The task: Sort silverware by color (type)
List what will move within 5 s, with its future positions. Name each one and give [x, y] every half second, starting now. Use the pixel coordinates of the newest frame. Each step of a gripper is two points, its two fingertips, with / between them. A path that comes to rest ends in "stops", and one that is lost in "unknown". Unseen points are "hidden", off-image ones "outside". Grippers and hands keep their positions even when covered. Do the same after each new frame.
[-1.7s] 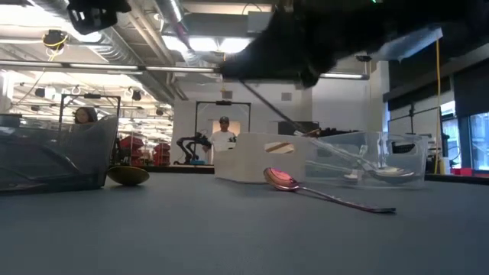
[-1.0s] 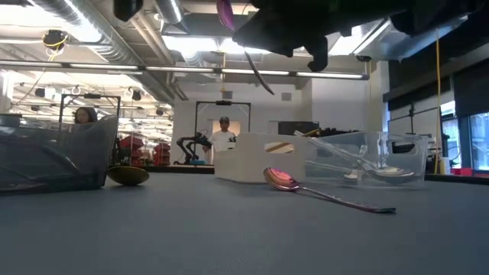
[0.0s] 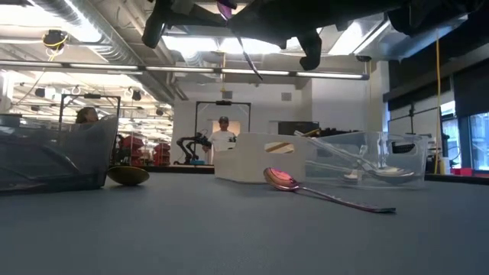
purple spoon: [237, 34] [235, 33] [229, 30] [211, 26] [193, 21] [152, 32] [95, 54] [38, 75] [25, 98] [22, 122] [20, 145]
robot's left gripper: [228, 22]/[236, 7] [227, 24]/[235, 9] [230, 19]/[233, 13] [232, 16]/[232, 15] outside [143, 10]/[143, 10] outside outside outside outside outside/[4, 123]
robot's right gripper: [233, 29]/[233, 29] [228, 24]/[228, 24] [227, 23]/[227, 23] [225, 21]/[227, 25] [219, 11]/[228, 25] [216, 0]/[224, 18] [216, 13]/[224, 30] [217, 14]/[224, 30] [217, 14]/[224, 31] [217, 14]/[224, 31] [218, 23]/[226, 38]

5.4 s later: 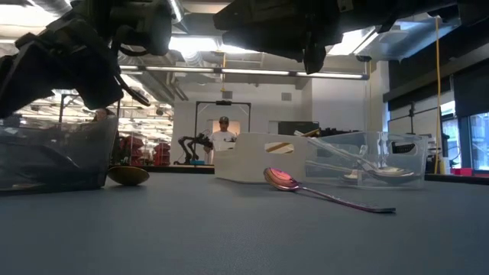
pink copper spoon: [319, 192] [319, 192] [319, 192] [319, 192] [319, 192] [319, 192] [319, 192] [320, 192] [322, 191] [321, 191] [312, 184]
robot's left gripper: outside outside outside [71, 93]/[78, 85] [126, 68]/[132, 55] [170, 45]/[175, 31] stops
robot's right gripper: [219, 25]/[226, 40] [221, 26]/[229, 40] [251, 22]/[255, 35] [292, 55]/[295, 64] [314, 102]/[319, 109] [311, 115]/[317, 121] [304, 169]/[311, 170] [297, 193]/[305, 192] [301, 196]/[304, 195] [303, 196]/[304, 196] [297, 187]/[297, 187]

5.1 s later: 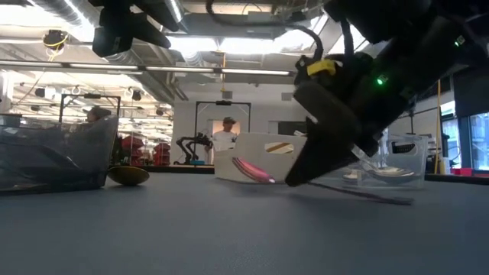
pink copper spoon: [310, 183] [265, 137] [231, 89] [221, 66] [225, 66] [225, 66] [224, 65] [222, 62] [202, 52] [181, 42] [125, 58]
robot's left gripper: [171, 45]/[176, 32] [171, 45]/[176, 31] [171, 45]/[176, 31] [177, 49]/[184, 36] [201, 66]/[209, 54] [206, 64]/[214, 53] [214, 59]/[223, 48] [217, 55]/[218, 54] [218, 54]/[219, 53] [201, 61]/[202, 59] [62, 45]/[64, 43]
robot's right gripper: [292, 182]/[292, 182] [250, 138]/[250, 138] [217, 83]/[217, 83] [210, 57]/[210, 57] [212, 57]/[212, 57] [216, 58]/[216, 58] [216, 58]/[216, 58] [216, 57]/[216, 58] [213, 54]/[219, 63] [192, 37]/[198, 55] [193, 46]/[197, 66]

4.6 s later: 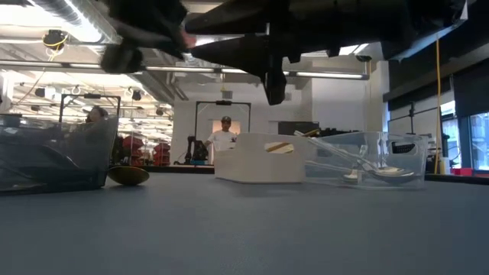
pink copper spoon: [177, 40] [112, 62] [46, 85] [40, 127] [38, 156] [40, 157] [42, 157] [47, 157] stops
robot's left gripper: [190, 57]/[191, 55] [27, 57]/[29, 56] [24, 100]/[25, 100] [23, 115]/[26, 113] [22, 118]/[31, 112] [16, 115]/[25, 109] outside/[7, 81] [106, 67]/[120, 54] [197, 57]/[207, 42] [187, 113]/[201, 103] [149, 158]/[166, 153]
robot's right gripper: [189, 32]/[195, 52] [193, 47]/[197, 67] [193, 46]/[197, 66] [194, 51]/[198, 71] [194, 52]/[198, 71] [194, 48]/[198, 69] [224, 52]/[222, 76] [301, 82]/[296, 93] [303, 91]/[297, 99] [309, 98]/[303, 105] [308, 97]/[302, 104]

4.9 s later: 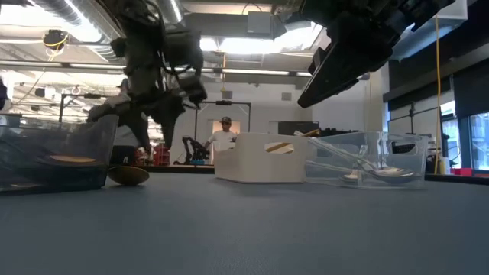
pink copper spoon: [50, 157] [50, 157] [50, 157] [50, 157] [47, 157] [40, 157] stops
gold spoon: [128, 176] [128, 176] [127, 176] [126, 176] [125, 176] [127, 176] [133, 171] [150, 156] [175, 139] [199, 101] [244, 43]
robot's left gripper: [152, 151]/[168, 145] [122, 167]/[139, 165] [123, 172]/[139, 171] [122, 183]/[138, 182] [123, 184]/[134, 183] [129, 184]/[130, 184] [139, 177]/[140, 177] [159, 158]/[159, 158] [179, 142]/[180, 141] [201, 104]/[202, 104] [247, 42]/[247, 42]
robot's right gripper: [308, 97]/[302, 104] [308, 97]/[302, 104] [308, 97]/[302, 104] [308, 96]/[302, 104] [308, 96]/[302, 104] [308, 96]/[302, 104] [313, 93]/[307, 100] [346, 17]/[337, 31] outside outside outside

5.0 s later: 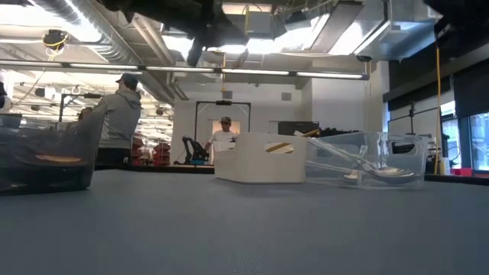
gold spoon: [244, 43] [257, 49] [274, 54] [270, 70] [263, 93] [254, 122] [268, 147] [270, 150] stops
robot's left gripper: [247, 42]/[247, 42] [256, 39]/[256, 38] [279, 52]/[279, 52] [273, 76]/[273, 76] [266, 95]/[266, 95] [255, 125]/[255, 125] [257, 124]/[259, 127] [265, 103]/[268, 105] [254, 37]/[254, 37] outside outside
robot's right gripper: outside outside/[420, 1] [414, 23]/[403, 32] [393, 46]/[387, 52] [389, 72]/[383, 77] stops

